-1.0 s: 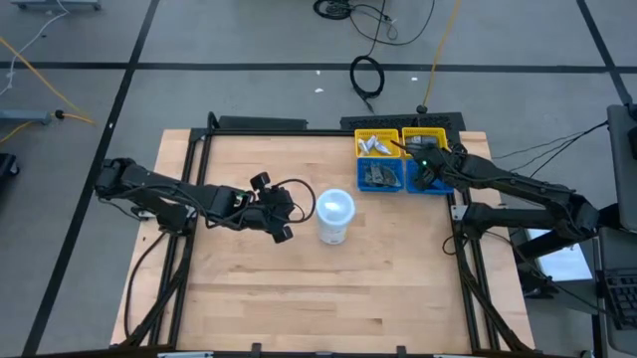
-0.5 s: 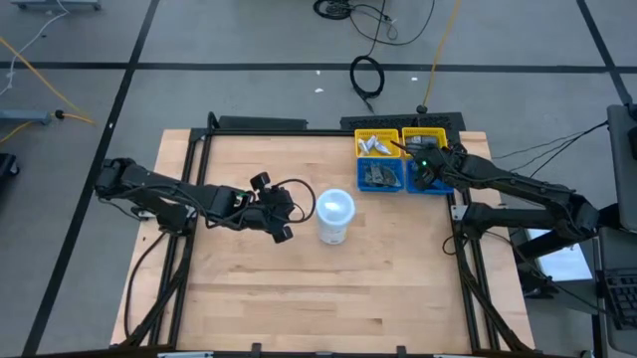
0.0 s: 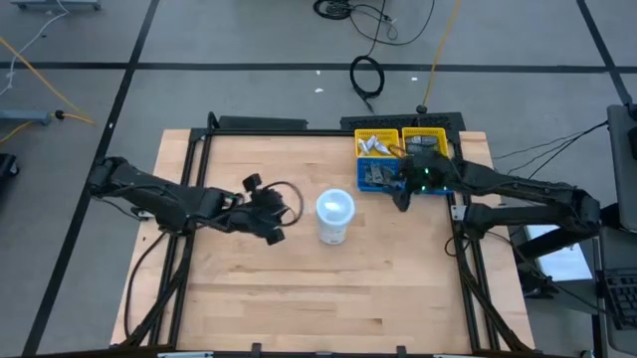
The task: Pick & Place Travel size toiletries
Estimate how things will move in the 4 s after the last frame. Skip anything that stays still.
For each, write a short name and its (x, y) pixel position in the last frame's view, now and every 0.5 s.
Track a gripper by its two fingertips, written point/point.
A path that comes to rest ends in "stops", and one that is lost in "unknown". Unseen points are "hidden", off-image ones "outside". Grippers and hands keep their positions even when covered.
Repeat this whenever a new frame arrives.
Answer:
robot's left gripper: (285, 196)/(290, 208) (269, 201)/(272, 212) (255, 197)/(258, 208) (247, 189)/(251, 199) stops
robot's right gripper: (385, 189)/(391, 178) (378, 216)/(380, 203) (397, 223)/(396, 211) (410, 225)/(408, 214) (400, 234)/(398, 226) (401, 239)/(398, 231) stops

